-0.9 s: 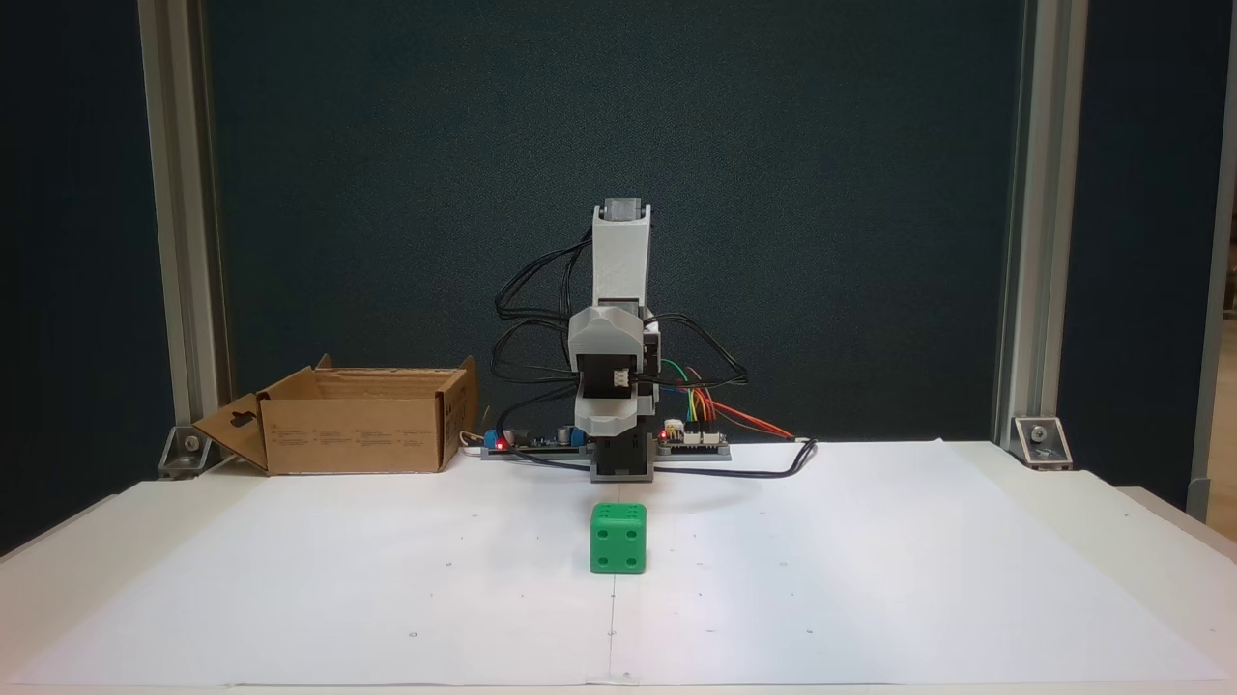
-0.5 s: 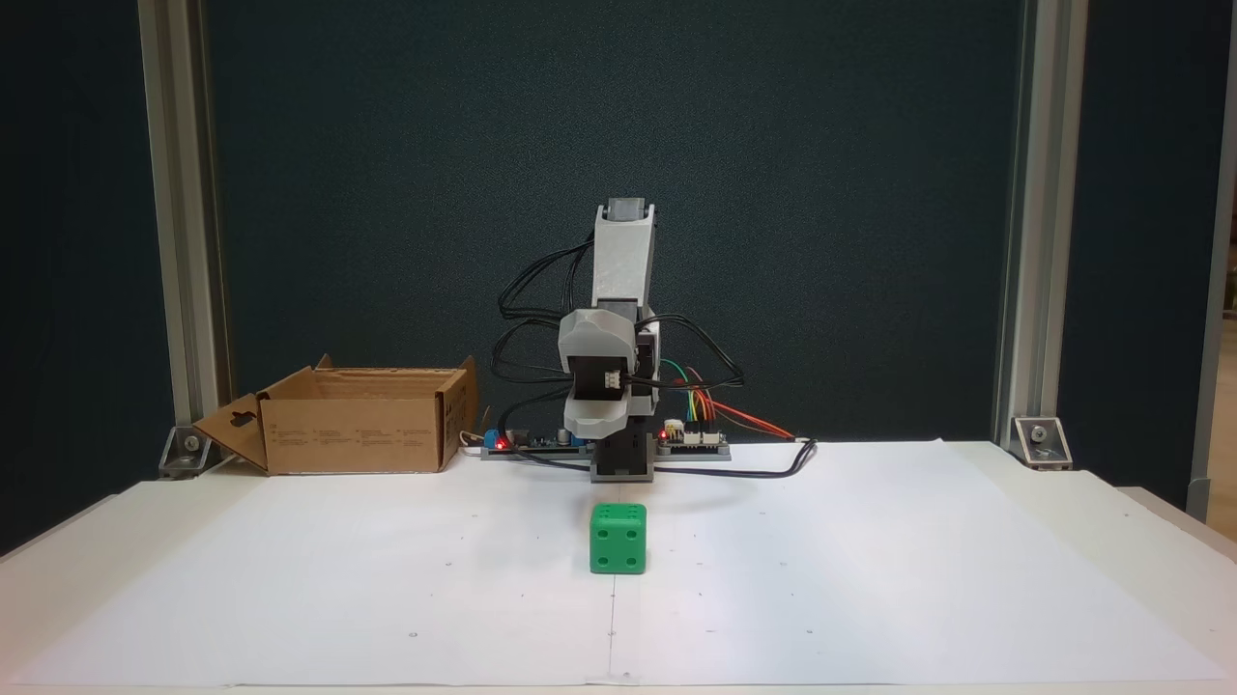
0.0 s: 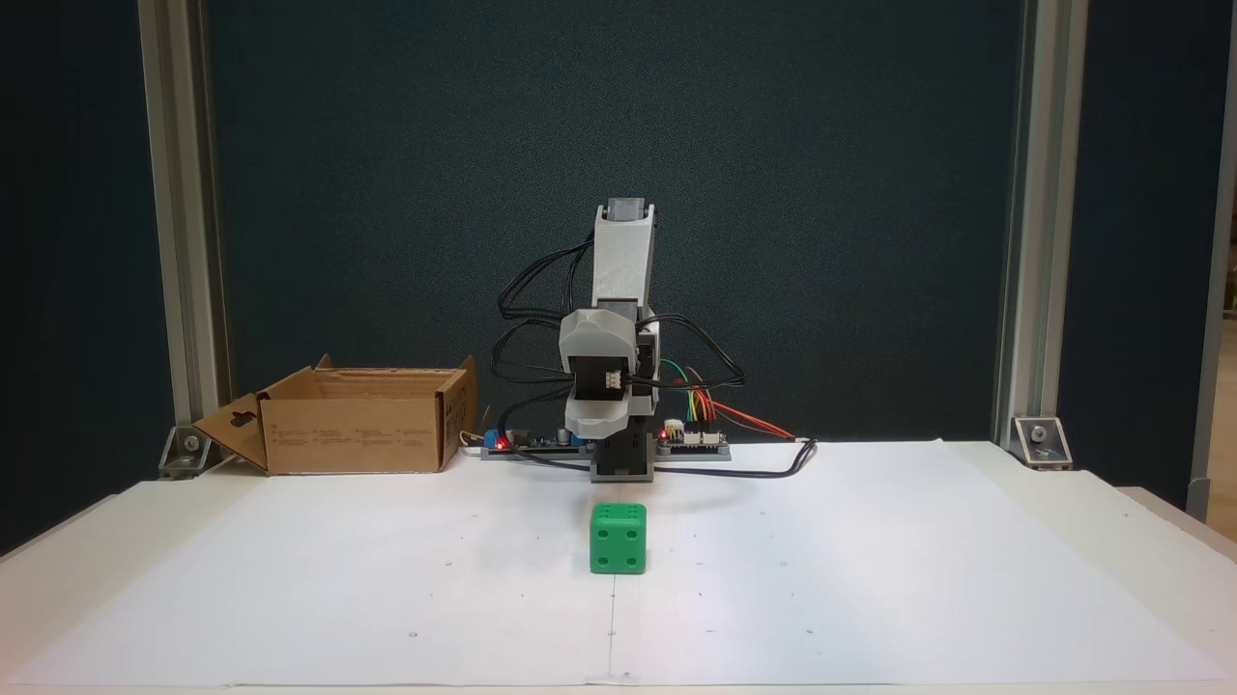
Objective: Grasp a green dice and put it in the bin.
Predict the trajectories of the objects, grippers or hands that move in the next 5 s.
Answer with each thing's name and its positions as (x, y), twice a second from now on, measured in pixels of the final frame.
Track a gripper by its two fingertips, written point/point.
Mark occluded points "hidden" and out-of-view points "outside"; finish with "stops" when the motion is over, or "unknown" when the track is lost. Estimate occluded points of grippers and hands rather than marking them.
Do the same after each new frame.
gripper: (590, 338)/(598, 416) (604, 334)/(608, 412) (636, 306)/(639, 388) (615, 327)/(621, 388) (613, 416)/(622, 415) (611, 456)/(623, 442) (612, 464)/(624, 450) (621, 497)/(631, 474) (620, 522)/(630, 500) (609, 539)/(624, 517) (609, 569)/(624, 541)

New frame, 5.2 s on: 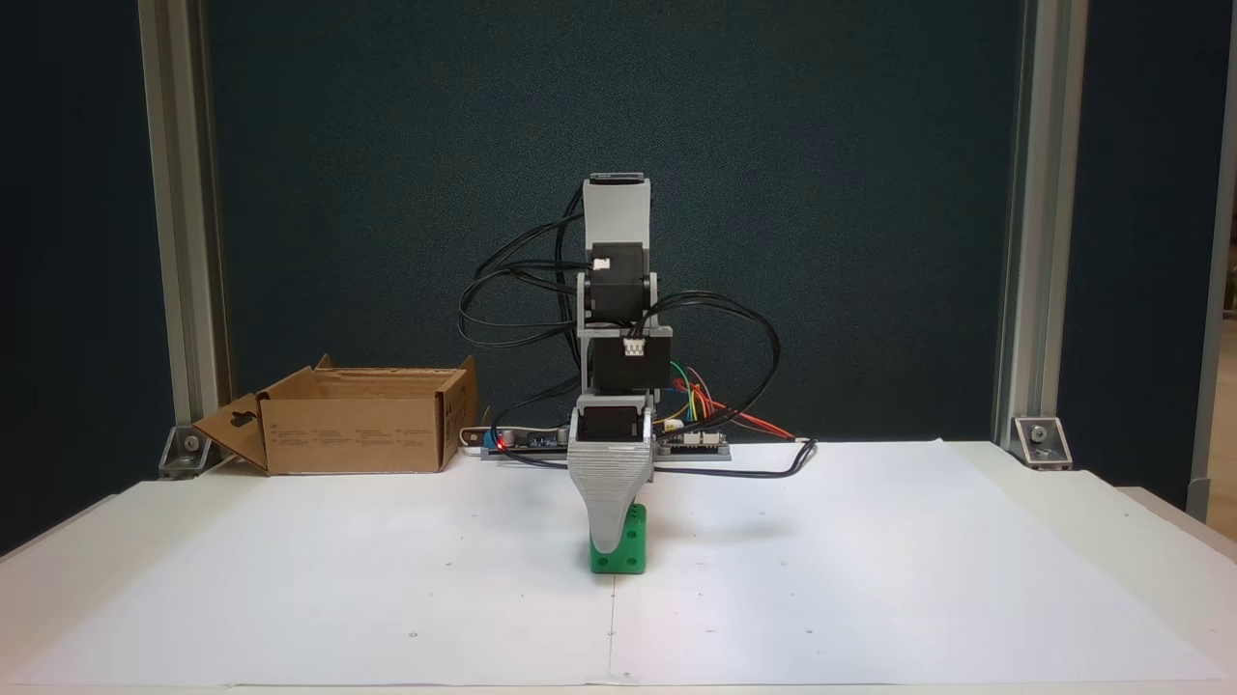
green dice: (617, 539) (617, 539) (617, 510) (600, 396) (512, 298) (402, 324) hidden hidden hidden hidden hidden
gripper: (609, 569)/(624, 543) (611, 585)/(624, 557) (618, 579)/(625, 564) (603, 405)/(612, 402) (489, 332)/(515, 333) (364, 325)/(396, 332) (321, 382)/(351, 389) (281, 304)/(340, 331) (368, 232)/(427, 288) (630, 294)/(635, 358) (598, 330)/(610, 405)

